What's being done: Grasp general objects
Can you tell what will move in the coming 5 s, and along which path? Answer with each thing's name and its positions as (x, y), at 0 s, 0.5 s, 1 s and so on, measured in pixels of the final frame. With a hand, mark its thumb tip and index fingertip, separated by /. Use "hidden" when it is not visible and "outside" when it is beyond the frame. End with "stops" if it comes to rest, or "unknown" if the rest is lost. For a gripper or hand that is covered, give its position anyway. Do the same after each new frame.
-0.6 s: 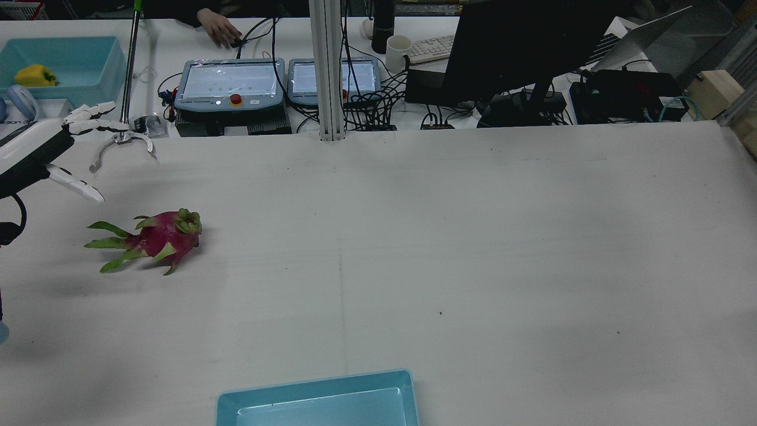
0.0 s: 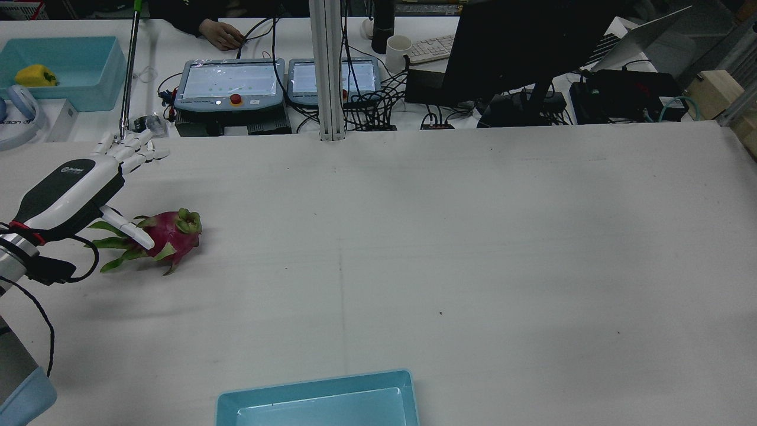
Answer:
pink dragon fruit: (161, 239) (161, 239) (161, 239) (161, 239) (160, 241) (157, 246) (153, 248) (170, 238) (200, 265) (238, 327) (267, 380)
white and black robot hand: (151, 246)/(168, 153) (156, 257)/(174, 166) (160, 267)/(181, 180) (162, 274)/(184, 189) (165, 274)/(177, 199) (171, 273)/(165, 212) (174, 273)/(160, 217) (190, 265)/(179, 204) (213, 301)/(210, 227) (243, 371)/(254, 284) (275, 425)/(298, 345)

